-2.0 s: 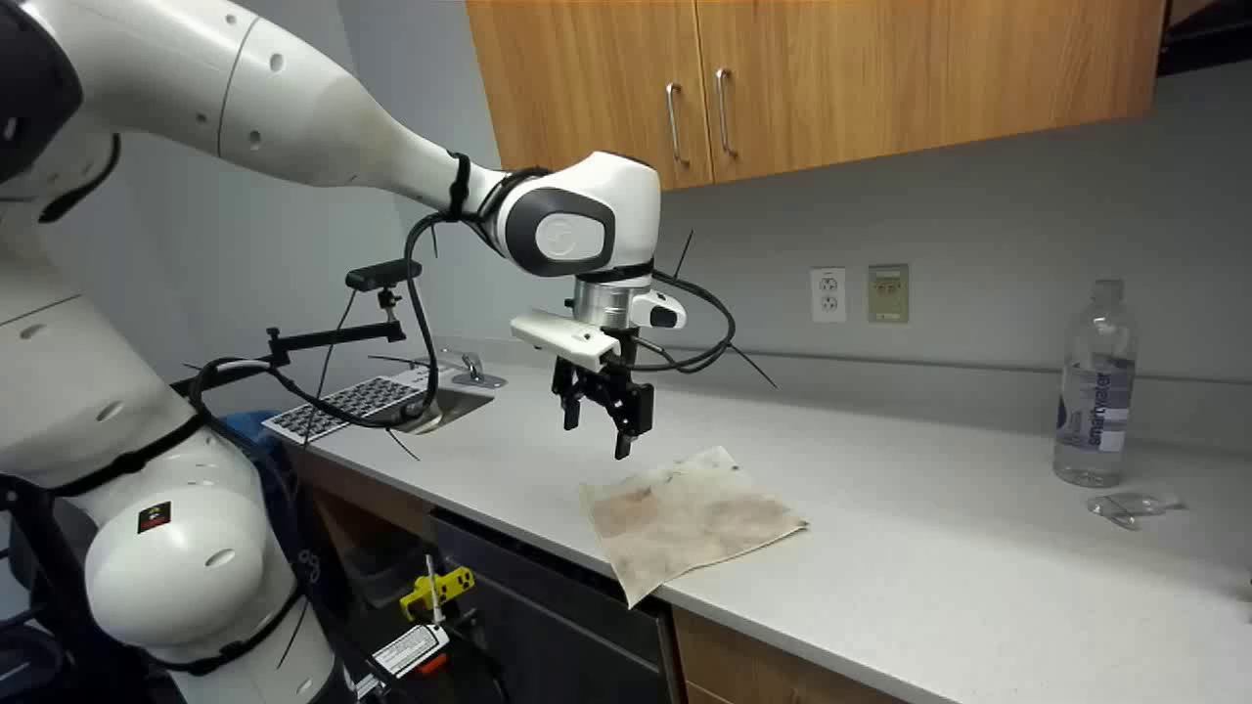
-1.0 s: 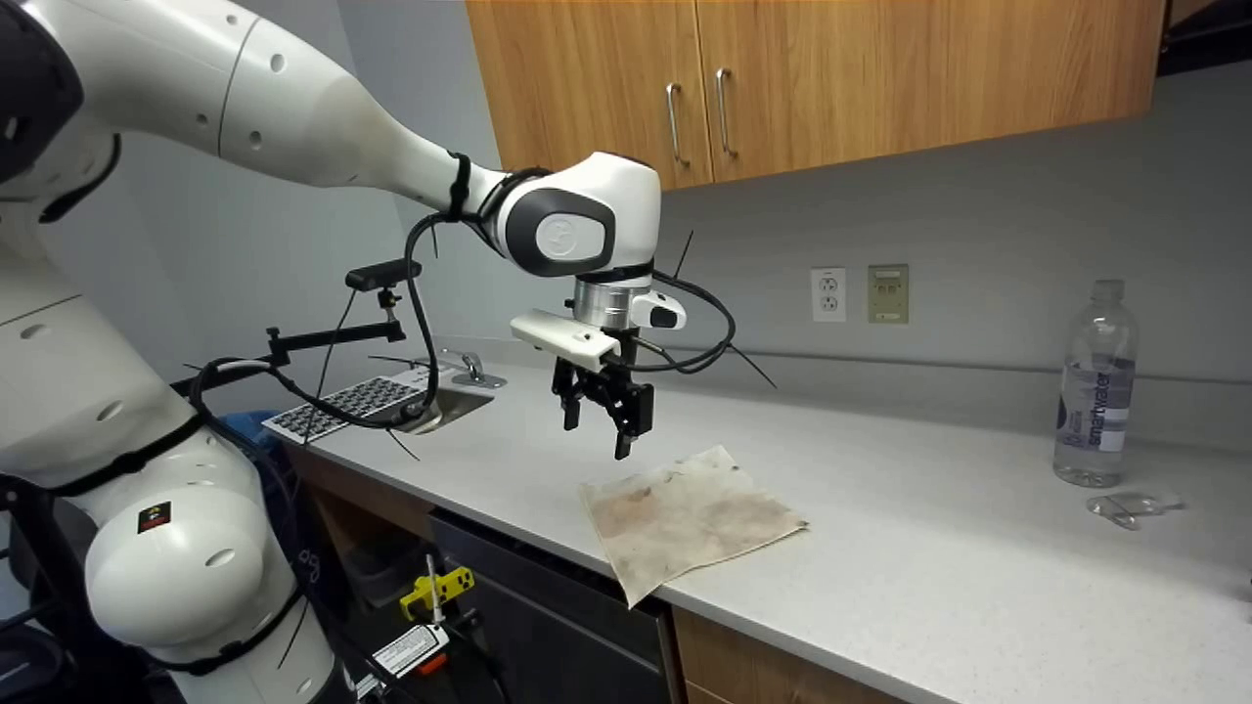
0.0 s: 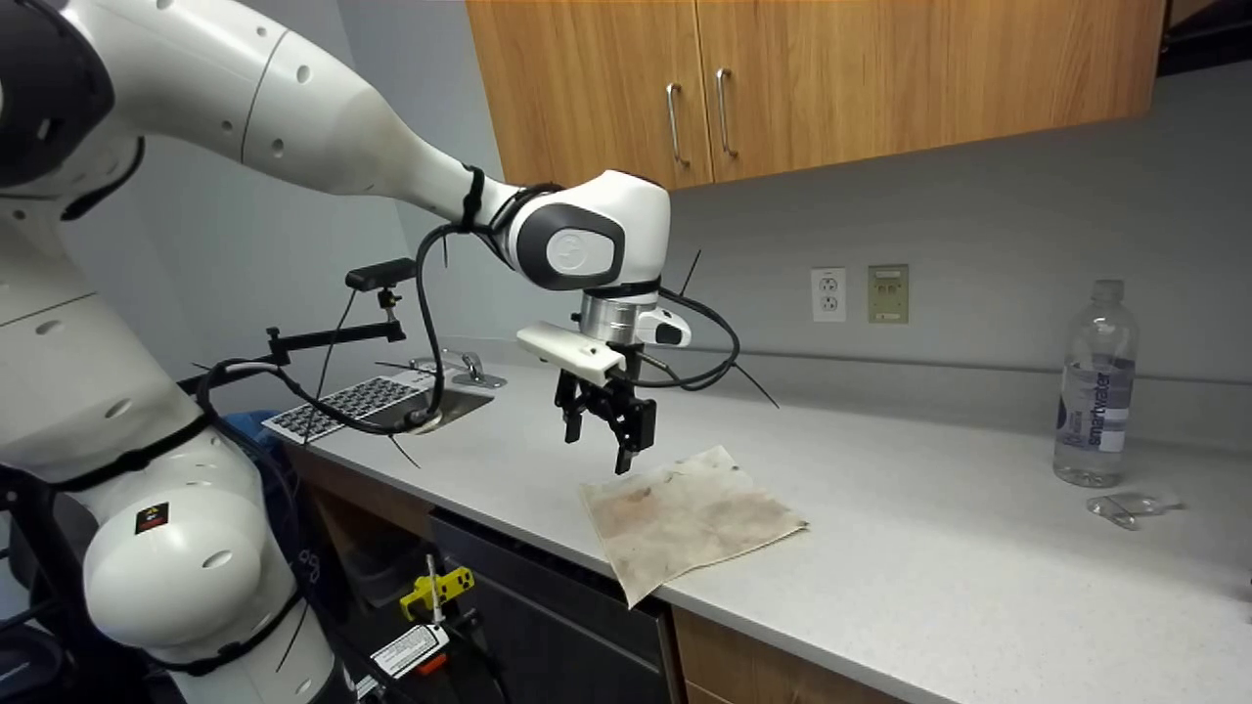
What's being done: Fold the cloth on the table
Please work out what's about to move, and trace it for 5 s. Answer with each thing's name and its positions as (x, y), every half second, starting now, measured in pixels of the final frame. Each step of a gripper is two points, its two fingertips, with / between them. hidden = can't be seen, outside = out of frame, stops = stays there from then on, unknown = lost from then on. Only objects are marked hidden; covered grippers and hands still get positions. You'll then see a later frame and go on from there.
gripper: (622, 472)/(576, 444) (634, 493)/(590, 464) (627, 539)/(586, 504) (616, 563)/(571, 527) (616, 566)/(569, 529) (624, 563)/(577, 528) (665, 547)/(611, 523) (700, 533)/(643, 521) (701, 534)/(643, 522) (725, 482)/(668, 477) (761, 484)/(705, 478)

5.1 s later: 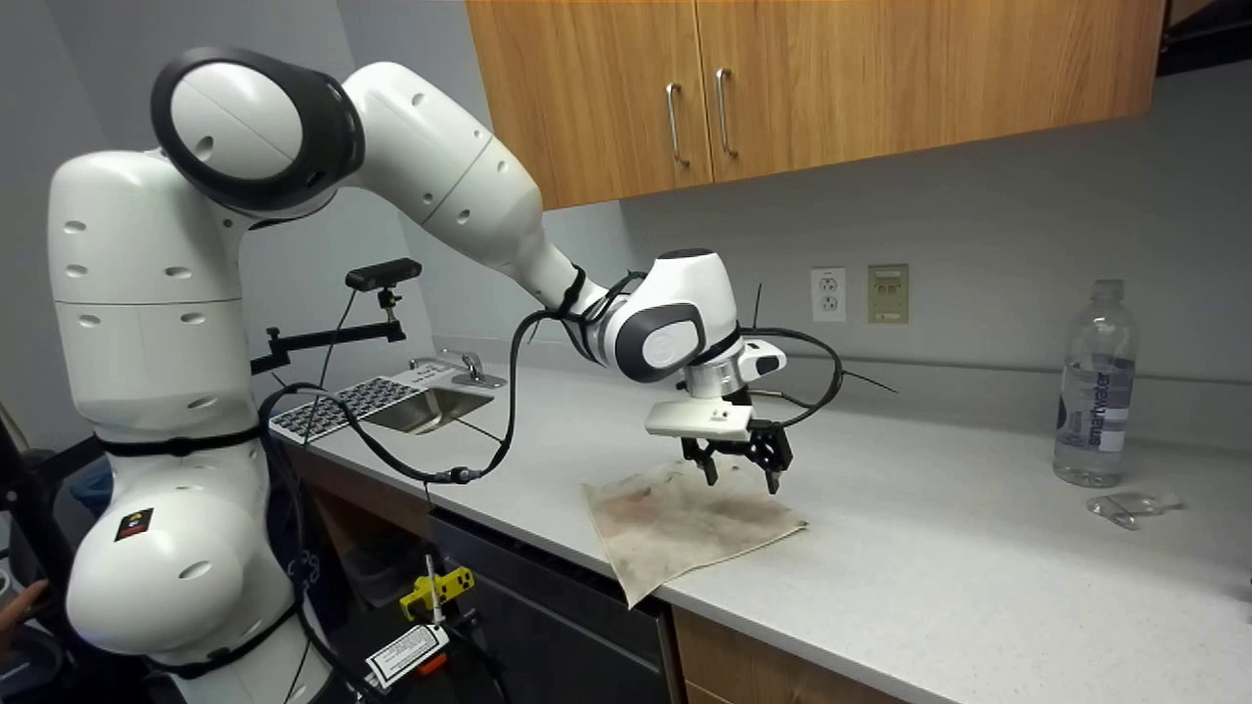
gripper: (772, 490)/(716, 483) (795, 505)/(738, 495) (813, 515)/(756, 502) (817, 531)/(760, 516) (822, 540)/(765, 524) (811, 531)/(755, 516) (809, 528)/(754, 513) (814, 530)/(772, 519) (799, 525)/(791, 523) (802, 506)/(801, 506) (773, 469)/(771, 469)

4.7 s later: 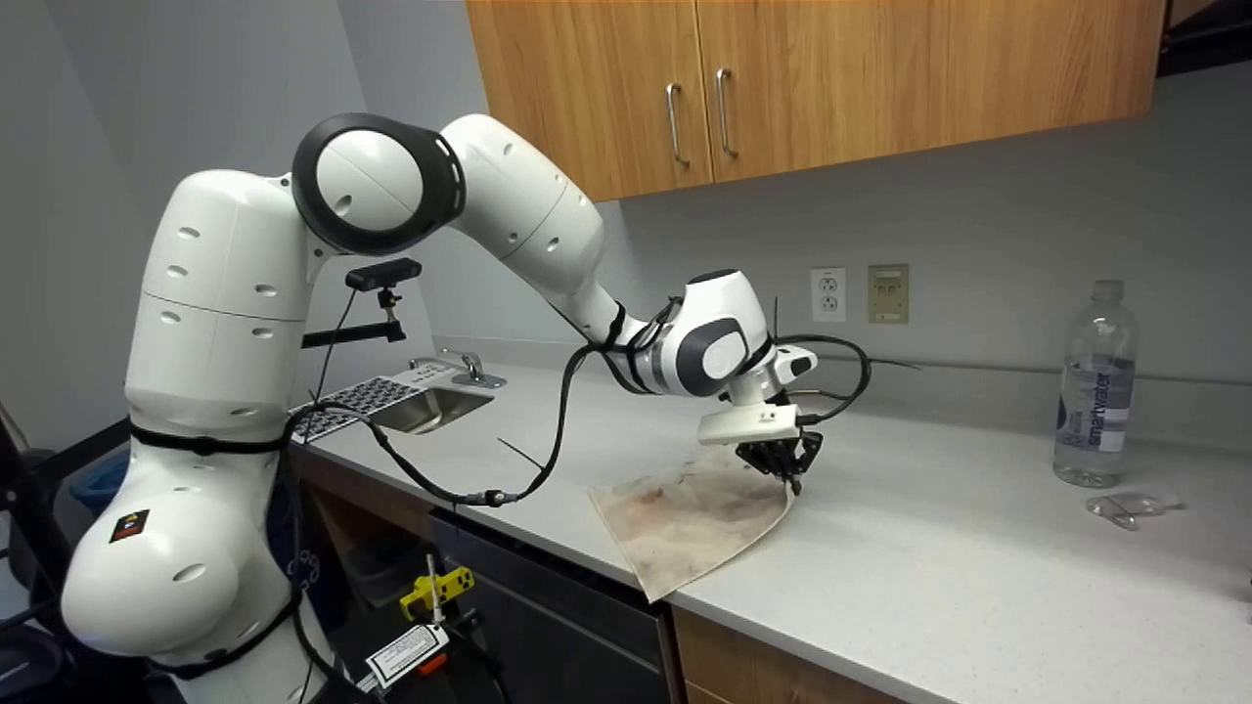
stained beige cloth: (691, 518) (683, 520) (675, 519) (668, 517) (662, 516) stops
gripper: (797, 492)/(795, 492) (757, 465)/(755, 465) (703, 464)/(702, 464) (667, 463)/(665, 463) (644, 476)/(643, 476) (624, 482)/(622, 482) (617, 482)/(615, 483) (613, 483)/(611, 483) (609, 482)/(608, 482) (619, 480)/(597, 481) (638, 471)/(591, 474)

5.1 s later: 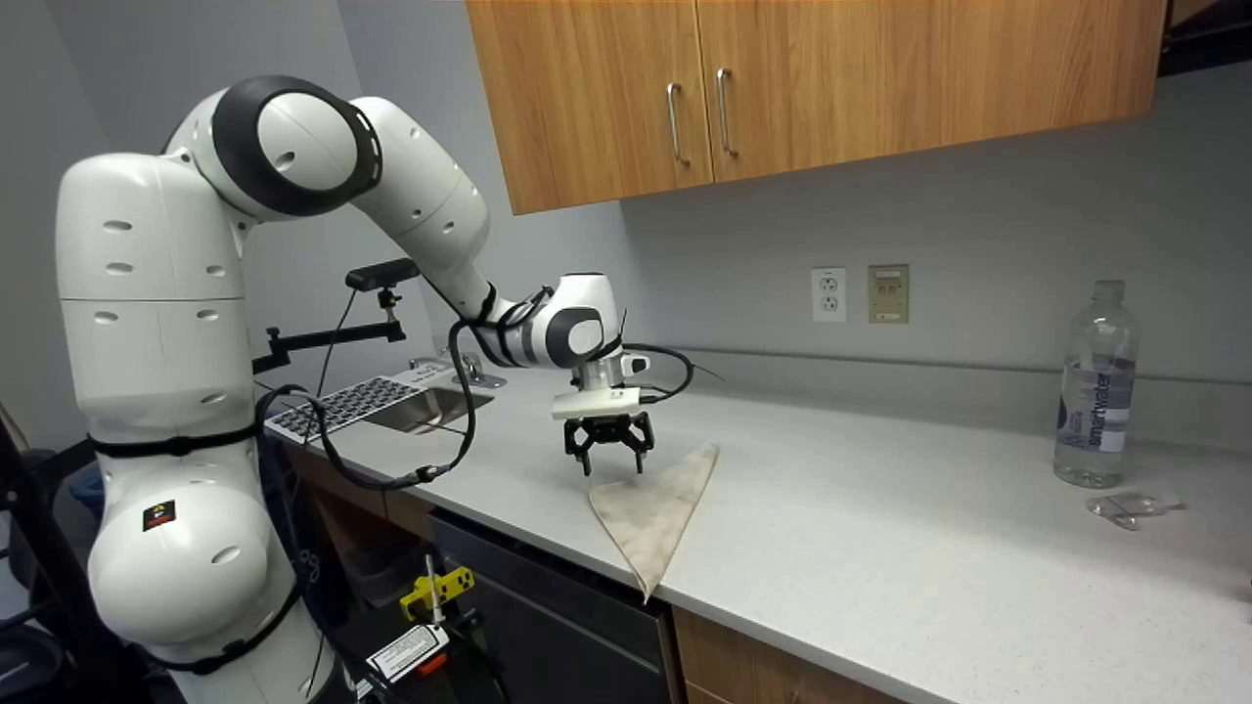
gripper: (639, 470)/(591, 474) (654, 463)/(606, 470) (669, 491)/(616, 497) (668, 529)/(612, 530) (656, 556)/(600, 551) (705, 607)/(641, 594) (714, 618)/(649, 603) (710, 614)/(646, 599) (704, 599)/(642, 586) (683, 606)/(624, 589) (668, 602)/(640, 594)

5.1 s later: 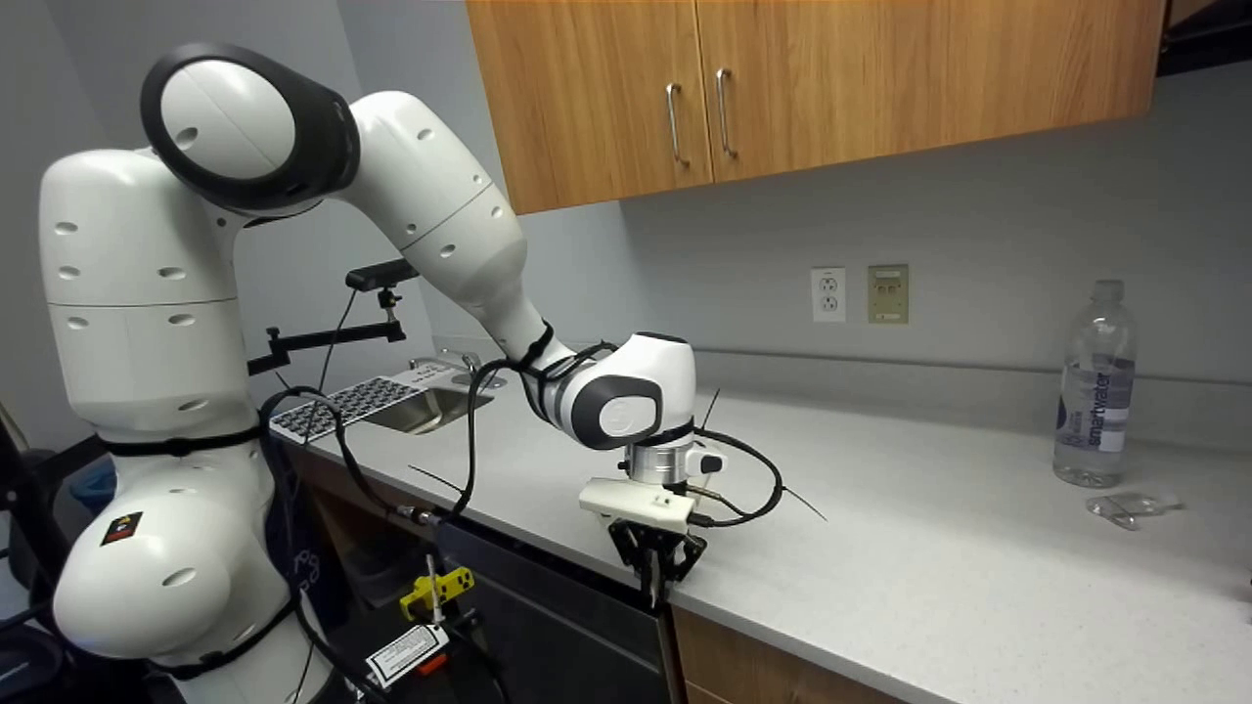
gripper: (665, 601)/(646, 595) (654, 610)/(652, 609) (667, 610)/(665, 610) (675, 530)/(674, 530) (699, 464)/(698, 465) (710, 464)/(709, 465) (702, 450)/(701, 450) (703, 445)/(692, 450) (718, 436)/(681, 450) (710, 437)/(662, 453) (665, 452)/(615, 461)

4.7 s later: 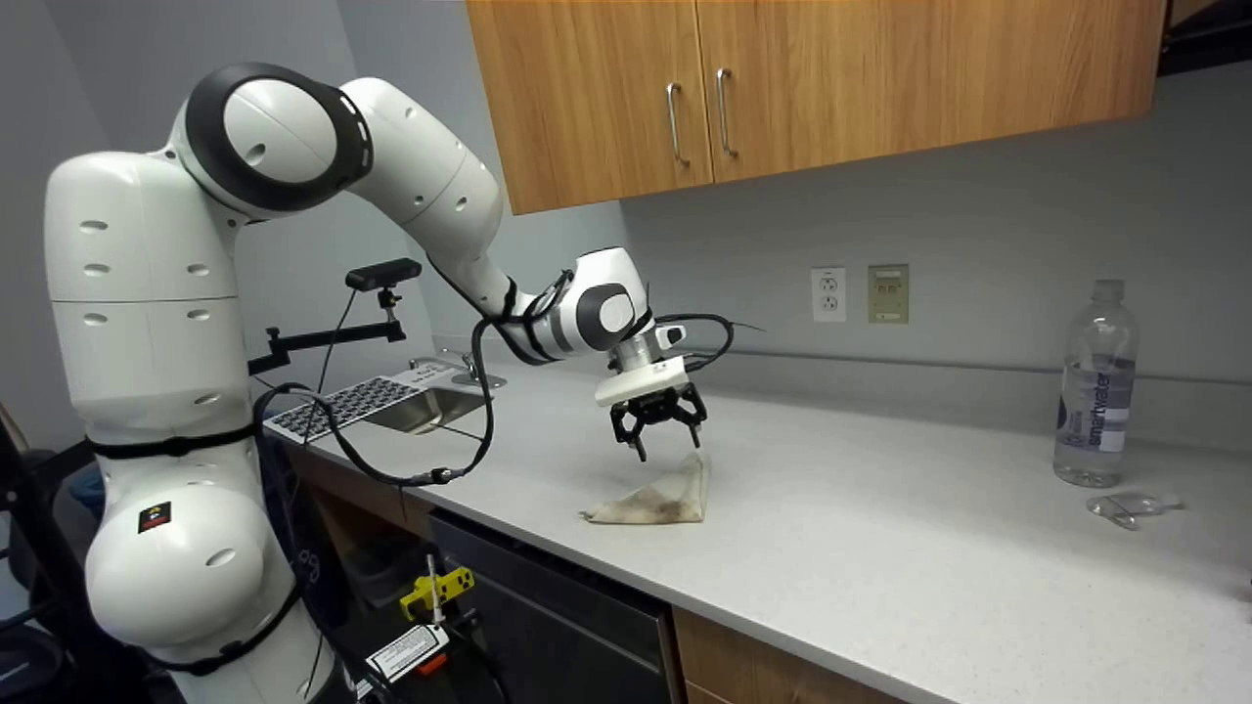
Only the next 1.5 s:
gripper: (696, 445)/(648, 458) (651, 448)/(602, 457) (624, 424)/(577, 440) (626, 426)/(579, 441)

